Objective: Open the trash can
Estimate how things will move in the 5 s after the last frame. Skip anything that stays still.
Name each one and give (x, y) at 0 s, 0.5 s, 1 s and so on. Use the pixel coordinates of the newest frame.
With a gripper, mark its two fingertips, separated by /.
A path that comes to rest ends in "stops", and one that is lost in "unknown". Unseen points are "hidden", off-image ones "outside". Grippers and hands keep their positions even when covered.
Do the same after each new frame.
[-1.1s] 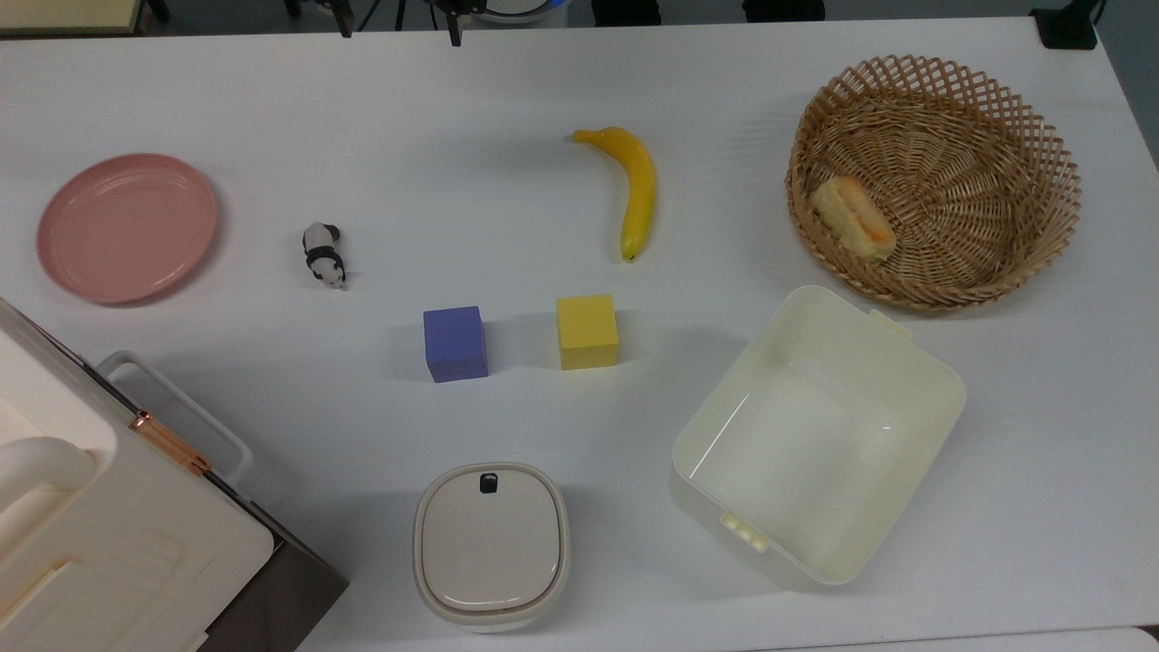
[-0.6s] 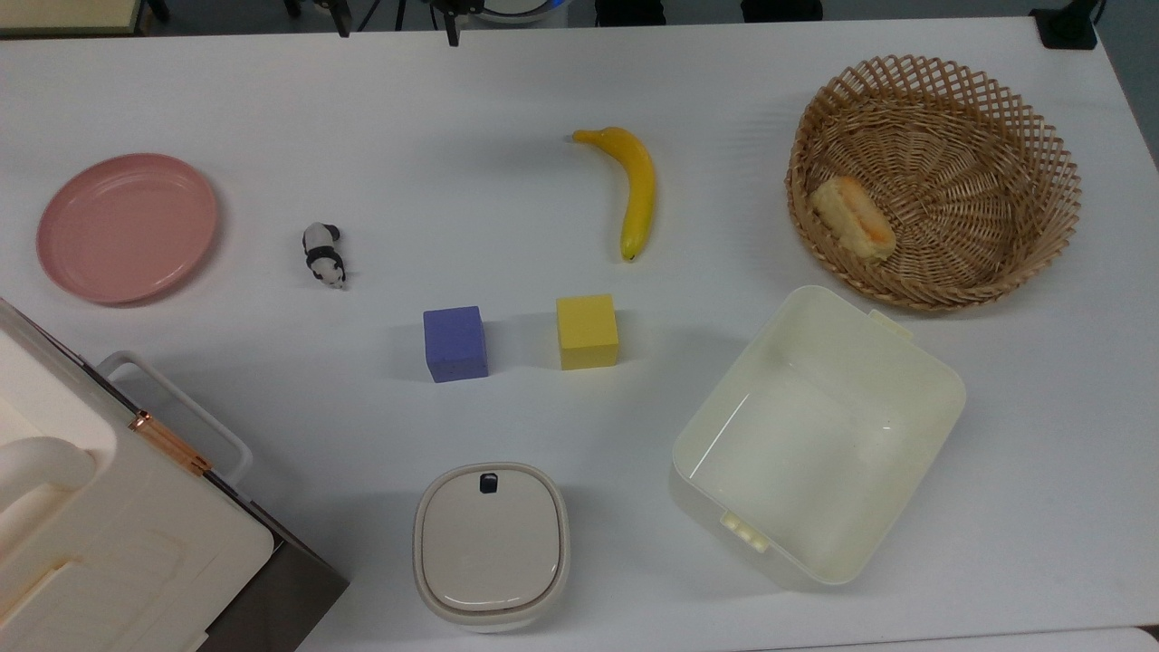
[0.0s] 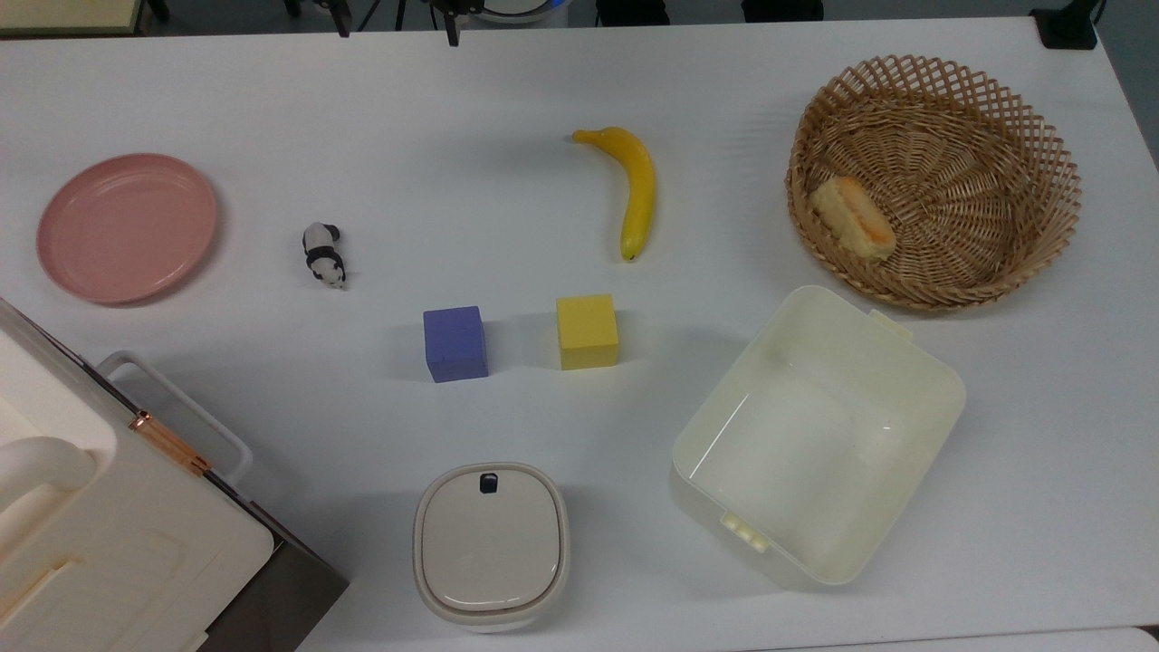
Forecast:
black robot gripper: (344, 34)/(455, 43) (344, 34)/(455, 43) (344, 34)/(455, 43) (344, 34)/(455, 43) (343, 35)/(454, 44) (342, 36)/(453, 45) (345, 41)/(449, 50) (386, 55)/(412, 57) (402, 94)/(413, 94) (402, 185)/(413, 185) (410, 332)/(421, 332)

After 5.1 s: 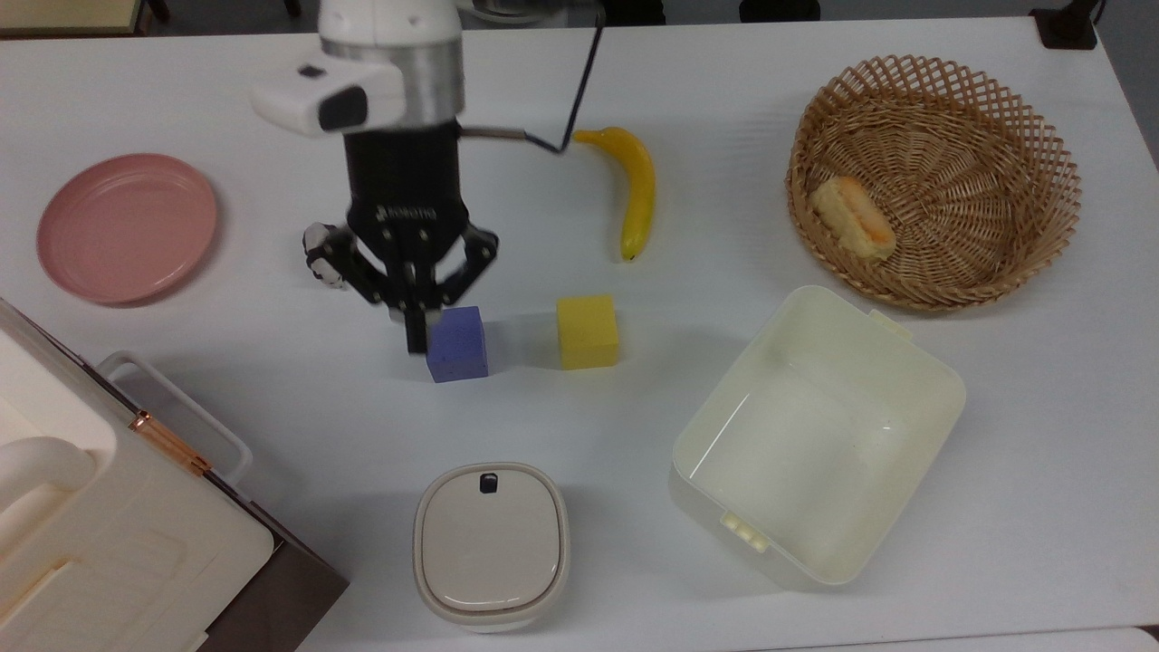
black robot gripper: (411, 351)/(422, 351) (449, 441)/(460, 441) (475, 486)/(486, 486) (486, 512)/(496, 512) (489, 509)/(500, 509) (488, 506)/(498, 506) (488, 475)/(499, 475) (490, 374)/(501, 374) (490, 252)/(499, 252) (449, 154)/(479, 155) (402, 114)/(480, 116)

